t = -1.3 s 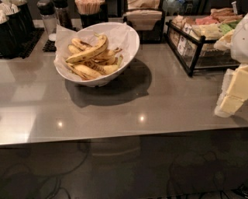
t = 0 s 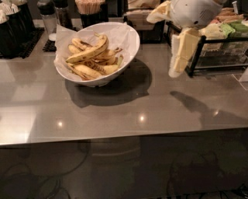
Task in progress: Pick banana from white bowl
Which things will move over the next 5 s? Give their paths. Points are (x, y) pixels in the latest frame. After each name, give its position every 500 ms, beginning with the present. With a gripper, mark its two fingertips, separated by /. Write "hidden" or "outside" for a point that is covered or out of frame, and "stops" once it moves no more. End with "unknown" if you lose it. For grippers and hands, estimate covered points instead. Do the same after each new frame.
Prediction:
robot gripper: (148, 19)/(173, 75) (136, 18)/(162, 71) (124, 17)/(151, 66) (113, 14)/(141, 62) (105, 7)/(133, 56) (95, 12)/(121, 57) (86, 18)/(112, 59) (88, 27)/(111, 65) (85, 30)/(106, 66) (86, 39)/(99, 62) (87, 42)/(94, 58)

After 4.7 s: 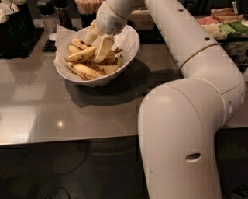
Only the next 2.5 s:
spotted yellow banana: (90, 51) (87, 47) (89, 42) (95, 37) (105, 40) (112, 45)
robot gripper: (87, 42)/(96, 61) (87, 42)/(93, 56) (90, 39)/(95, 52) (99, 34)/(103, 48) (111, 37)/(113, 53) (118, 42)/(119, 58)

